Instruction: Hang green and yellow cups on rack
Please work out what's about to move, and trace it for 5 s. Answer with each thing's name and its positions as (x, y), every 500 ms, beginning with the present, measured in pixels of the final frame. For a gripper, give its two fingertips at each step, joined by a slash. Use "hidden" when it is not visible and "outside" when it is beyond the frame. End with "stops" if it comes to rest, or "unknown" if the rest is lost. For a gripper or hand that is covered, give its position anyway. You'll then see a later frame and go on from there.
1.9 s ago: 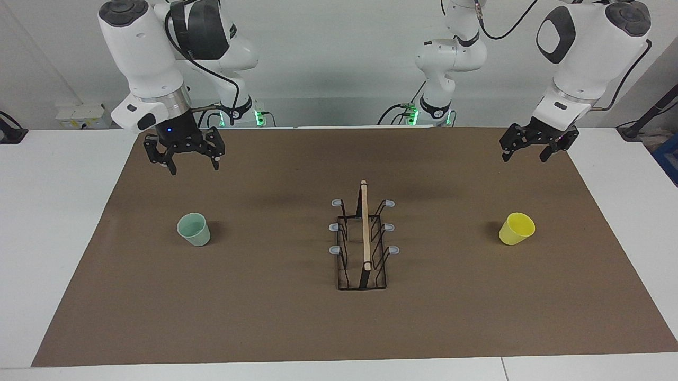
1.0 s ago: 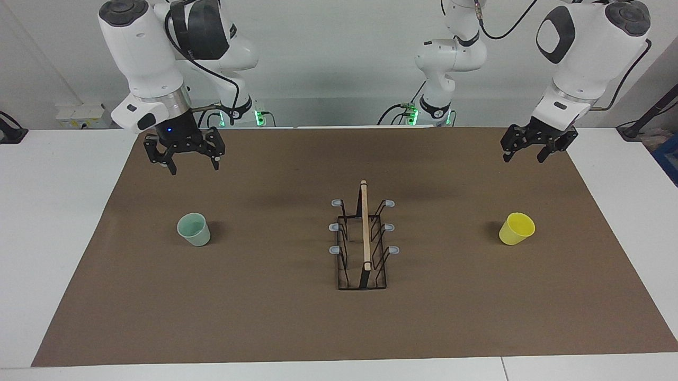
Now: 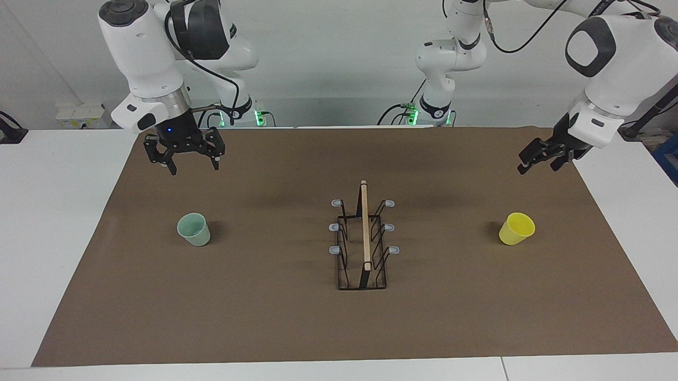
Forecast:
yellow cup: (517, 229) (517, 229) (517, 229) (517, 229) (517, 229) (517, 229) (517, 230) (516, 230) (516, 230) (525, 224) (531, 217)
robot's left gripper: (534, 185)/(559, 178) (555, 219)/(562, 198) (570, 249)/(563, 221) (576, 260)/(560, 231) (563, 247)/(544, 222) (544, 239)/(523, 216) (536, 243)/(511, 223) (525, 247)/(500, 228) (517, 249)/(495, 230) (525, 246)/(507, 232) (544, 235)/(527, 221)
robot's right gripper: (176, 172)/(215, 167) (175, 172)/(214, 167) (174, 173)/(213, 168) (177, 179)/(214, 172) (190, 196)/(224, 187) (193, 216)/(222, 202) (191, 222)/(214, 203) (209, 236)/(224, 214) (214, 247)/(224, 224) (208, 248)/(211, 224) (200, 247)/(202, 222)

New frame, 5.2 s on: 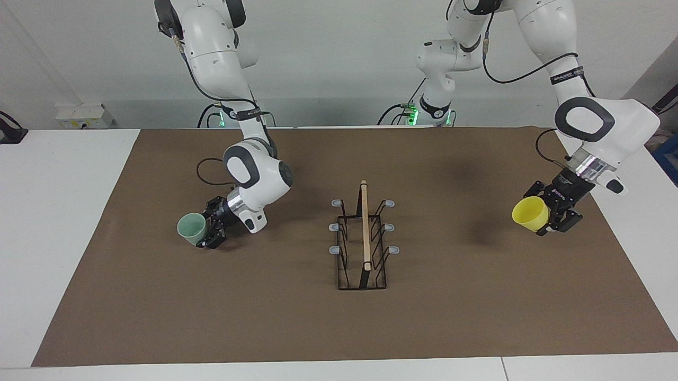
green cup: (194, 229) (189, 225) (181, 223) (184, 218) (206, 207) (235, 197) (264, 194) (294, 191) (329, 186) (343, 190) (343, 195)
yellow cup: (532, 214) (506, 210) (473, 212) (437, 209) (417, 203) (400, 198) (389, 202) (384, 210) stops
robot's left gripper: (540, 234)/(525, 219) (506, 230)/(502, 214) (469, 231)/(472, 214) (440, 228)/(449, 214) (417, 218)/(430, 206) (397, 213)/(412, 203) (386, 209)/(406, 196) (397, 206)/(419, 192) (468, 215)/(495, 198) (523, 190)/(557, 183) (540, 167)/(576, 165)
robot's right gripper: (199, 246)/(200, 221) (190, 245)/(190, 221) (185, 242)/(184, 227) (184, 241)/(183, 225) (213, 227)/(215, 212) (239, 217)/(245, 203) (271, 215)/(279, 201) (295, 211)/(305, 196) (338, 203)/(349, 189) (352, 206)/(365, 193) (346, 213)/(359, 201)

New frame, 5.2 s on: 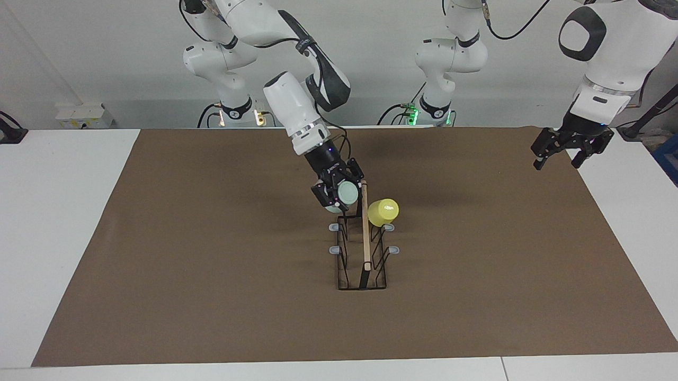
green cup: (342, 196) (344, 195) (345, 192) (322, 193) (308, 187) (314, 189) (334, 194) (345, 200) (343, 205) stops
robot's left gripper: (534, 163)/(569, 161) (526, 150)/(562, 151) (516, 147)/(553, 149) stops
robot's right gripper: (346, 213)/(360, 201) (357, 205)/(371, 193) (349, 213)/(361, 198) (336, 209)/(346, 189) (312, 203)/(320, 180) (322, 200)/(332, 180) (342, 208)/(352, 190) (353, 211)/(363, 194) (351, 216)/(359, 200) (348, 218)/(358, 199) (343, 221)/(357, 195)

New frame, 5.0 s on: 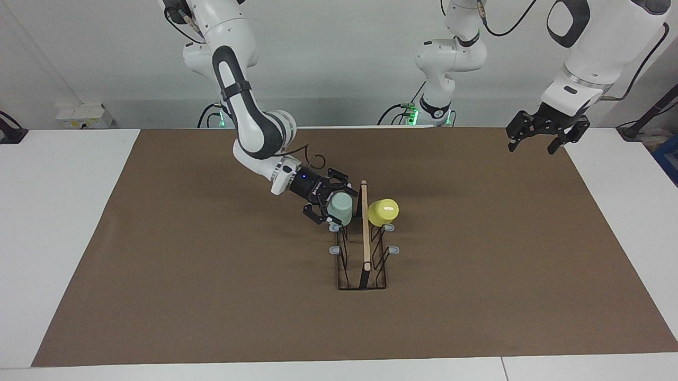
robot's right gripper: (342, 222)/(357, 196) (345, 211)/(359, 183) (316, 214)/(327, 185) (282, 215)/(292, 186) (225, 209)/(242, 181) (203, 207)/(227, 183) (190, 207)/(216, 183) (184, 211)/(211, 187) stops

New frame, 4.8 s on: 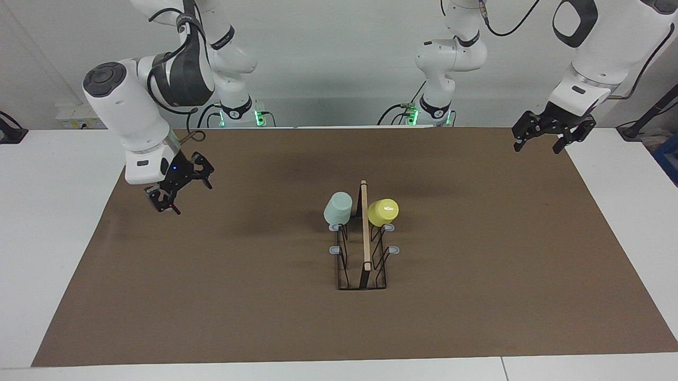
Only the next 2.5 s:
robot's right gripper: (179, 211)/(208, 188) (182, 202)/(215, 184) (194, 182)/(231, 176) (194, 170)/(232, 168) (187, 171)/(226, 167) (187, 171)/(226, 167)

